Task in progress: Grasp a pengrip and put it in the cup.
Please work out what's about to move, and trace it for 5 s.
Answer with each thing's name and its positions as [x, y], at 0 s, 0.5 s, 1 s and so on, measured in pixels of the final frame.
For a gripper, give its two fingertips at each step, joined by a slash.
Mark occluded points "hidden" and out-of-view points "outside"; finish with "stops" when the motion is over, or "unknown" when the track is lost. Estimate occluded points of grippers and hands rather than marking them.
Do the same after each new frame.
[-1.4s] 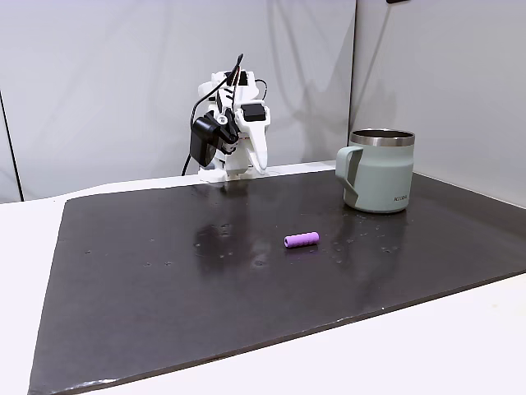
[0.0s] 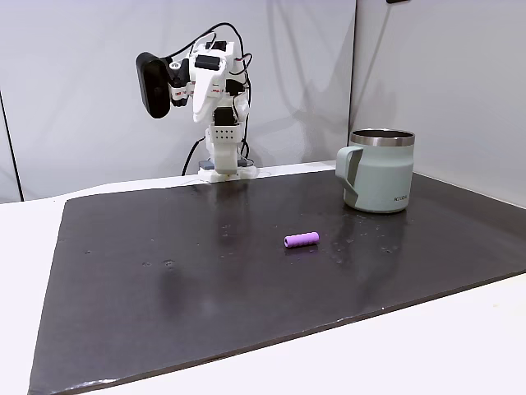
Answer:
purple pen grip: [302, 239] [302, 239] [302, 239] [302, 239] [302, 239] [302, 239] [303, 241] [298, 217] [294, 152] [343, 94] [380, 97]
white robot gripper: [196, 120]/[198, 121] [213, 131]/[215, 132] [234, 147]/[234, 147] [252, 179]/[251, 175] [261, 219]/[260, 212] [298, 235]/[293, 228] [308, 248]/[301, 237] [300, 223]/[296, 215] [293, 154]/[291, 149] [346, 94]/[337, 93] [386, 96]/[373, 97]

